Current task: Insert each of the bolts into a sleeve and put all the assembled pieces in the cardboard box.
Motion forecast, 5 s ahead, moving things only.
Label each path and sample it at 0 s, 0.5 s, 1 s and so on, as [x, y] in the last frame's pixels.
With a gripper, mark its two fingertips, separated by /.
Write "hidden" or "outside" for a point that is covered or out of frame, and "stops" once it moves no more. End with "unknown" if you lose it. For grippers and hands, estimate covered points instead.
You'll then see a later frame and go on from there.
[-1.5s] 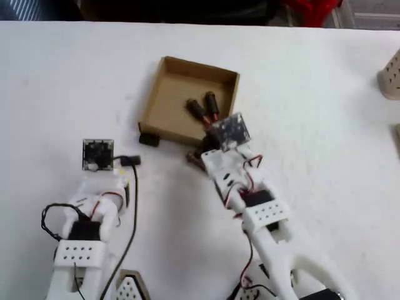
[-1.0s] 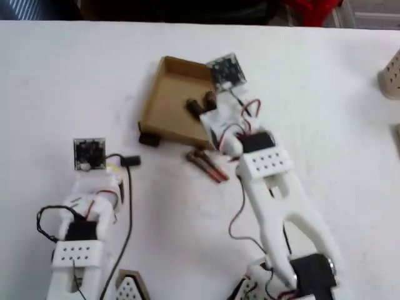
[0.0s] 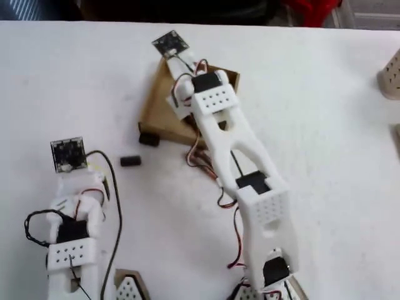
left gripper: [85, 166]/[93, 165] [71, 162]/[79, 160] [58, 157]/[65, 155] stops
right gripper: [181, 113]/[194, 107] [166, 129]/[177, 119] [151, 144]/[160, 131] [146, 147]/[155, 133] [145, 145]/[154, 133] [144, 141]/[152, 130] [155, 148]/[162, 138] [169, 157]/[175, 148] [210, 164]/[218, 160] [259, 170]/[267, 172] [298, 175]/[307, 182]

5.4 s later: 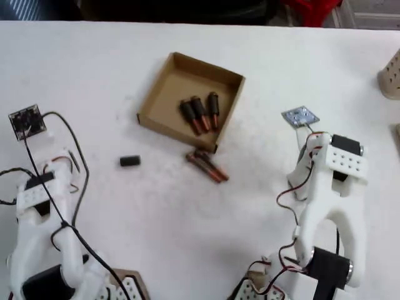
black sleeve: hidden [299, 182] hidden hidden hidden [288, 204] hidden hidden hidden hidden hidden
copper-coloured bolt: [204, 167] [204, 167] [204, 167] [204, 167] [204, 167] [204, 167] [204, 167] [203, 168] [198, 172] [193, 176] [185, 176]
left gripper: [56, 156]/[63, 154] [62, 154]/[70, 151] [66, 152]/[74, 151] [67, 152]/[74, 151] [76, 152]/[83, 151] [95, 151]/[103, 150] [148, 150]/[161, 151] [183, 161]/[207, 162] [183, 163]/[202, 164] [184, 165]/[197, 165] [181, 164]/[189, 165]
right gripper: [301, 177]/[309, 184] [299, 177]/[305, 188] [298, 176]/[307, 186] [296, 187]/[307, 192] [291, 194]/[300, 201] [281, 195]/[288, 202] [263, 181]/[274, 178] stops

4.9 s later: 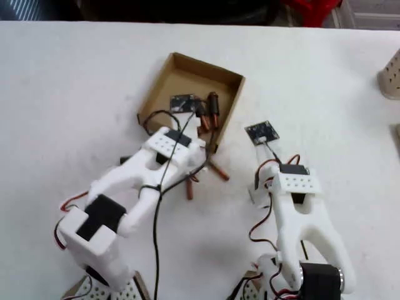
black sleeve: hidden hidden [209, 160] [198, 152] [179, 137] [176, 143] [184, 140] hidden hidden hidden hidden
copper-coloured bolt: [189, 179] [170, 166] [154, 158] [146, 154] [141, 152] [141, 153] [135, 116] [169, 126] [181, 131] [181, 131] [183, 127]
left gripper: [184, 166]/[193, 167] [166, 155]/[174, 155] [150, 146]/[158, 147] [141, 143]/[149, 143] [137, 141]/[145, 141] [135, 140]/[143, 140] [131, 112]/[141, 111] [164, 124]/[174, 126] [175, 130]/[186, 132] [175, 130]/[186, 132] [177, 126]/[188, 129]
right gripper: [263, 181]/[274, 179] [252, 177]/[263, 174] [222, 167]/[233, 162] [192, 153]/[204, 148] [173, 139]/[184, 134] [170, 144]/[182, 139] [178, 141]/[191, 137] [175, 150]/[187, 146] [176, 152]/[187, 148] [178, 152]/[190, 148] [179, 156]/[191, 151]

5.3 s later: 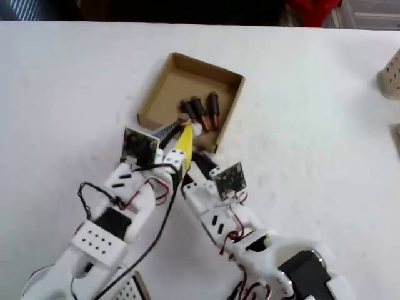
black sleeve: hidden hidden hidden hidden [186, 157] hidden [189, 156] [206, 142] [219, 132] hidden hidden
copper-coloured bolt: [184, 124] [185, 121] [185, 124] [185, 142] [186, 154] hidden [189, 155] [206, 141] [219, 131] hidden hidden
left gripper: [179, 123]/[189, 126] [179, 121]/[190, 123] [179, 123]/[190, 126] [181, 142]/[197, 145] [174, 147]/[208, 158] [145, 127]/[190, 137] [100, 122]/[108, 119] [104, 152]/[112, 151] [108, 176]/[116, 176] stops
right gripper: [179, 159]/[192, 154] [179, 159]/[192, 154] [179, 159]/[192, 154] [179, 160]/[192, 155] [179, 160]/[192, 156] [179, 160]/[192, 156] [183, 157]/[195, 153] [200, 144]/[212, 140] [213, 132]/[224, 128] [208, 124]/[221, 120] [204, 117]/[218, 112]

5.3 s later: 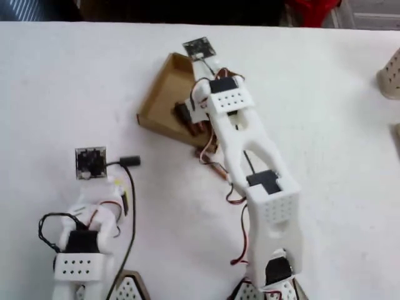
black sleeve: [130, 161] [130, 161] [130, 161] [130, 161] hidden hidden hidden hidden hidden [260, 178] [276, 189]
left gripper: [109, 179]/[118, 179] [85, 174]/[93, 173] [56, 166]/[64, 163] [17, 172]/[24, 167] [16, 173]/[23, 168] [16, 173]/[23, 168] [16, 173]/[23, 168] [16, 173]/[23, 168] [23, 169]/[29, 165] [33, 165]/[40, 161] [45, 162]/[53, 159]
right gripper: [201, 112]/[216, 107] [175, 111]/[188, 104] [143, 156]/[152, 144] [127, 165]/[136, 151] [127, 167]/[131, 153] [132, 166]/[135, 153] [138, 164]/[141, 152] [144, 162]/[147, 151] [197, 166]/[203, 158] [254, 174]/[264, 170] [271, 184]/[281, 185]

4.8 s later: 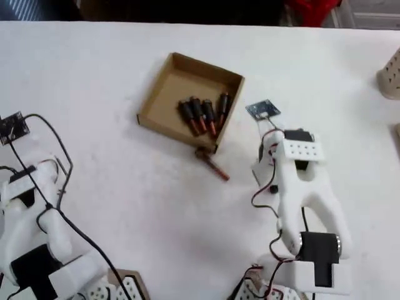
copper-coloured bolt: [211, 164] [211, 164] [211, 164] [211, 164] [211, 164] [211, 164] [211, 164] [211, 164] [206, 167] [199, 171] [193, 175]
left gripper: [45, 162]/[53, 159] [45, 162]/[53, 159] [45, 162]/[53, 159] [45, 162]/[53, 159] [45, 162]/[52, 159] [74, 153]/[82, 151] [137, 143]/[149, 143] [186, 153]/[205, 156] [194, 156]/[211, 159] [192, 158]/[205, 161] [191, 160]/[199, 162]
right gripper: [269, 184]/[279, 181] [275, 185]/[284, 191] [274, 184]/[286, 191] [272, 178]/[284, 179] [273, 177]/[284, 176] [272, 182]/[283, 179] stops

